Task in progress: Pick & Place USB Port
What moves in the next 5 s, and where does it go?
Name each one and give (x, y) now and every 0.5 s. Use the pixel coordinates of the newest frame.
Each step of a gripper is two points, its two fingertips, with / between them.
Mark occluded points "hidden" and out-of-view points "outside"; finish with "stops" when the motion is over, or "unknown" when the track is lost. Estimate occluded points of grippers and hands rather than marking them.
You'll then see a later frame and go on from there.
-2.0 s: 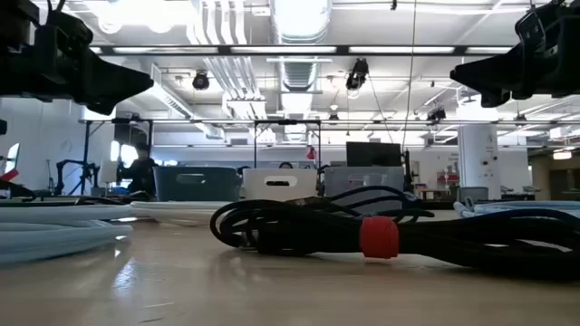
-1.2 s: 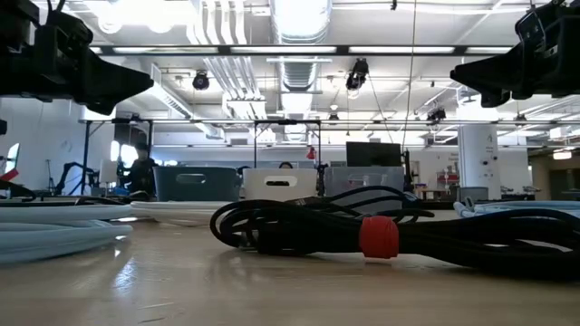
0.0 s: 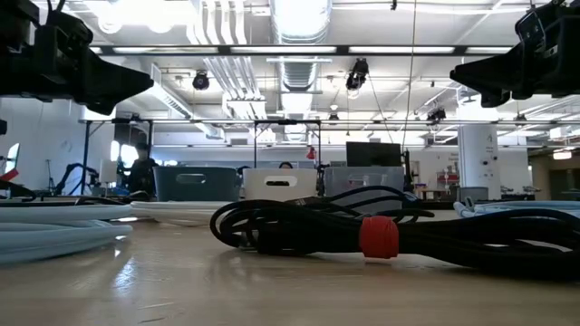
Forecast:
robot's left gripper: (153, 94)/(150, 91) (153, 94)/(150, 91) (153, 94)/(150, 91) (153, 94)/(150, 91) (153, 94)/(150, 91) (151, 91)/(146, 86) (151, 89)/(147, 83) (155, 93)/(153, 89) (147, 101)/(151, 98) (156, 85)/(159, 81) (143, 147)/(146, 144)
robot's right gripper: (455, 73)/(451, 76) (454, 73)/(451, 76) (455, 73)/(450, 76) (454, 73)/(451, 76) (455, 73)/(450, 76) (454, 73)/(451, 76) (455, 66)/(451, 73) (450, 52)/(449, 55) (447, 45)/(445, 51) (418, 44)/(422, 49) (373, 73)/(380, 75)

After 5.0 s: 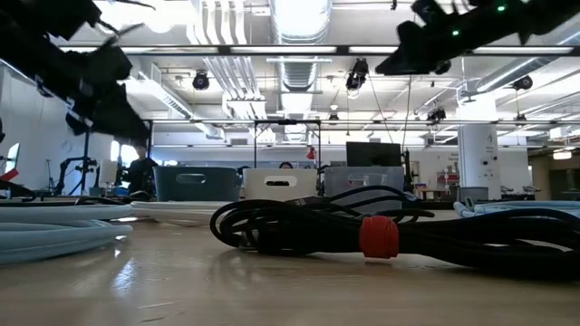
small black cable bundle: (111, 204) (111, 204) (111, 204) (111, 204) (116, 204) (168, 160) (195, 144) hidden hidden hidden hidden
robot's left gripper: (143, 147)/(146, 144) (113, 197)/(115, 195) (123, 194)/(126, 192) (105, 219)/(107, 220) (112, 216)/(112, 216) (166, 155)/(167, 155) (193, 126)/(194, 126) (194, 173)/(194, 173) (193, 175)/(201, 174) (217, 138)/(225, 136) (222, 141)/(229, 139)
robot's right gripper: (373, 73)/(380, 75) (344, 90)/(351, 91) (341, 89)/(348, 90) (342, 90)/(348, 91) (342, 91)/(348, 91) (343, 93)/(349, 93) (343, 93)/(348, 93) (342, 90)/(347, 90) (339, 92)/(343, 92) (340, 109)/(340, 114) (369, 186)/(361, 190)

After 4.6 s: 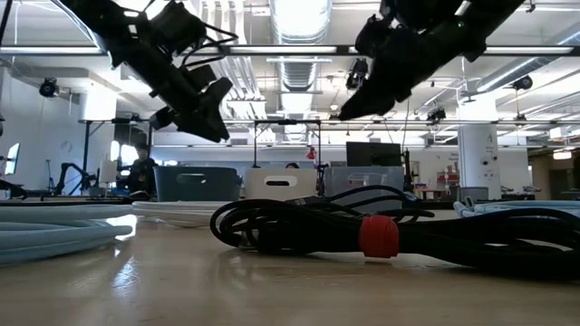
loosely coiled black cable: (359, 206) (358, 206) (357, 207) (338, 191) (308, 165) (292, 150) (295, 153) (298, 159) (298, 161) (296, 163) (292, 168)
robot's left gripper: (219, 138)/(226, 136) (222, 141)/(229, 140) (226, 138)/(233, 136) (227, 136)/(234, 134) (272, 93)/(275, 86) (282, 133)/(284, 127) (292, 154)/(294, 150) (285, 165)/(287, 163) (285, 167)/(285, 167) (281, 170)/(282, 170) (278, 171)/(278, 171)
robot's right gripper: (344, 114)/(340, 121) (370, 194)/(363, 199) (371, 223)/(366, 223) (361, 216)/(361, 216) (318, 174)/(318, 174) (306, 160)/(306, 160) (308, 161)/(308, 161) (307, 161)/(307, 161) (306, 160)/(306, 160) (309, 162)/(309, 160) (295, 136)/(296, 134)

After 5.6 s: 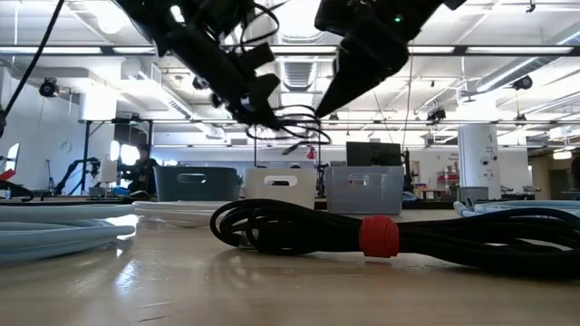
loosely coiled black cable: (288, 128) (234, 124) (203, 157) (201, 173) hidden hidden hidden hidden hidden hidden hidden
black cable with red strap: (399, 237) (399, 237) (399, 237) (399, 237) (399, 237) (399, 237) (399, 237) (396, 235) (392, 232) (382, 227) (346, 209)
robot's left gripper: (272, 126)/(273, 126) (213, 116)/(214, 116) (187, 161)/(188, 161) (195, 171)/(197, 172) (193, 171)/(200, 175) (208, 148)/(215, 152) (222, 138)/(229, 141) (224, 143)/(230, 145) (224, 143)/(229, 146) (244, 144)/(247, 140) (266, 115)/(260, 107)
robot's right gripper: (322, 116)/(321, 116) (338, 123)/(336, 122) (338, 123)/(336, 123) (334, 119)/(332, 120) (334, 119)/(332, 120) (339, 119)/(338, 124) (403, 155)/(395, 166) (458, 213)/(436, 227) (457, 293)/(439, 292) (414, 216)/(413, 216) (351, 199)/(350, 199)

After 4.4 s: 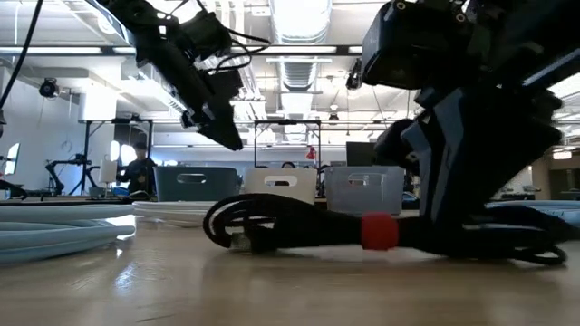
black cable with red strap: (389, 230) (353, 213) (318, 196) (315, 196) (317, 196) (309, 176) (277, 140) (204, 151) (208, 169) (215, 175) hidden
dark teal bin: (197, 189) (197, 189) (197, 189) (197, 189) (197, 189) (197, 189) (197, 189) (197, 189) (204, 189) (214, 190) (213, 190)
white bin: (280, 191) (280, 191) (280, 191) (280, 191) (280, 191) (280, 191) (280, 191) (280, 191) (283, 191) (295, 191) (295, 191)
robot's left gripper: (236, 148)/(240, 147) (263, 114)/(257, 105) (273, 162)/(268, 158) (273, 192)/(268, 188) (276, 195)/(275, 195) (286, 186)/(286, 186) (245, 117)/(246, 118) (189, 143)/(191, 144) (198, 164)/(200, 165) (210, 164)/(212, 165) (200, 165)/(206, 168)
robot's right gripper: (429, 229)/(427, 229) (357, 200)/(356, 200) (344, 197)/(343, 197) (343, 196)/(342, 196) (338, 191)/(338, 191) (372, 176)/(369, 175) (380, 107)/(383, 107) (388, 128)/(391, 127) (390, 139)/(392, 138) stops

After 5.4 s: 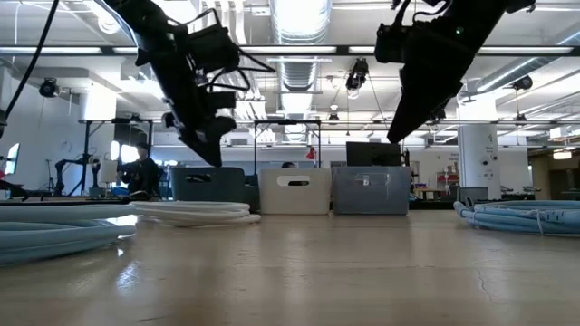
coiled light blue cable: (530, 218) (528, 219) (527, 219) (492, 194) (455, 174) (416, 164) (376, 154) (370, 163) (372, 175) stops
robot's left gripper: (213, 160)/(218, 163) (257, 145)/(260, 143) (257, 147)/(259, 145) (253, 152)/(255, 150) stops
robot's right gripper: (391, 140)/(393, 143) (457, 181)/(472, 185) (470, 214)/(493, 222) (469, 220)/(476, 224) (376, 112)/(377, 116) (349, 113)/(351, 114) (349, 153)/(351, 153) (347, 184)/(350, 182) (350, 171)/(358, 166) (397, 129)/(404, 125) (482, 177)/(487, 175)

